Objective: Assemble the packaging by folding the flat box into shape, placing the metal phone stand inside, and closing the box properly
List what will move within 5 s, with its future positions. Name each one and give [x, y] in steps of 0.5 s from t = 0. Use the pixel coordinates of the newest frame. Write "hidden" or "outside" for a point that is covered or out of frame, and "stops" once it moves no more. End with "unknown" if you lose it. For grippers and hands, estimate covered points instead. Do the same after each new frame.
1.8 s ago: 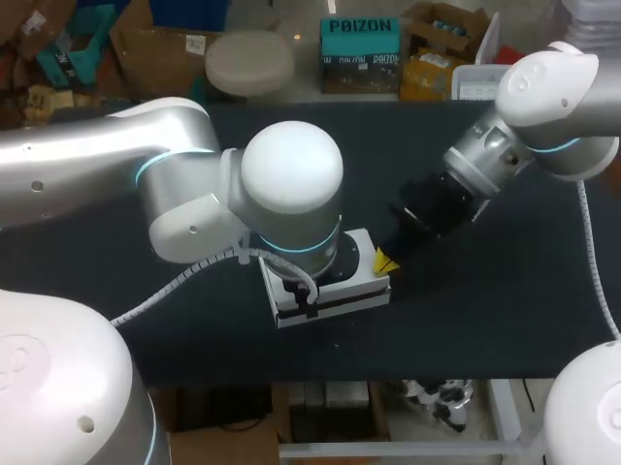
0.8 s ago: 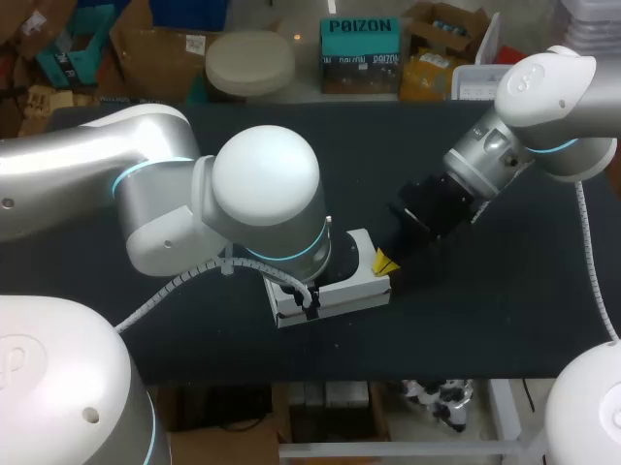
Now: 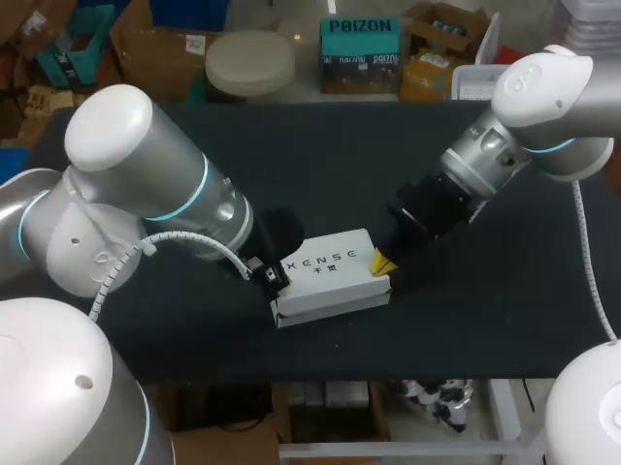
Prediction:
robot's left gripper: [285, 282] [287, 290] [288, 291] [286, 295] [287, 296] [289, 294] [292, 295] [301, 292] [293, 310] [296, 317] [317, 337]
robot's right gripper: [380, 269] [380, 270] [381, 271] [381, 278] [381, 280] [384, 278] [382, 281] [402, 245] [438, 217] [447, 219] [480, 208]

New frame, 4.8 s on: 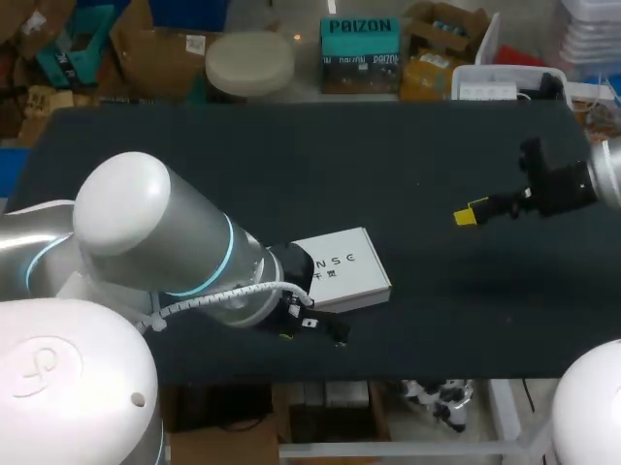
white cardboard box: [325, 277] [325, 277] [325, 277] [324, 276] [321, 272] [315, 254] [307, 231] [299, 207] [294, 185] [291, 167] [290, 157]
robot's left gripper: [313, 332] [325, 337] [334, 339] [334, 329] [324, 311] [314, 290] [309, 260] [296, 235] [289, 211] [287, 192] [284, 176]
robot's right gripper: [471, 212] [477, 210] [491, 210] stops

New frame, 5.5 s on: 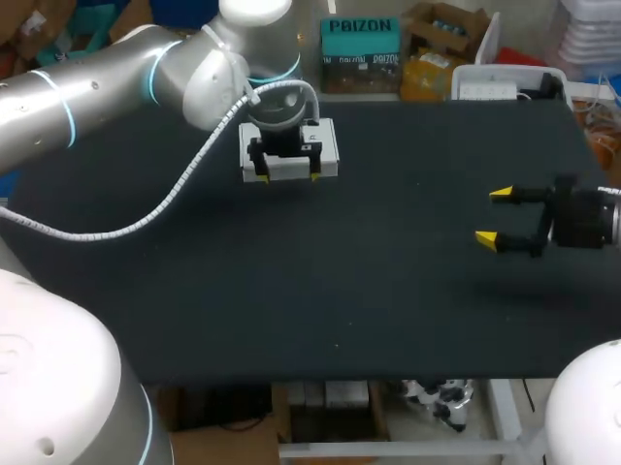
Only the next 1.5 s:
robot's left gripper: [288, 174] [270, 183] [252, 188] [240, 195]

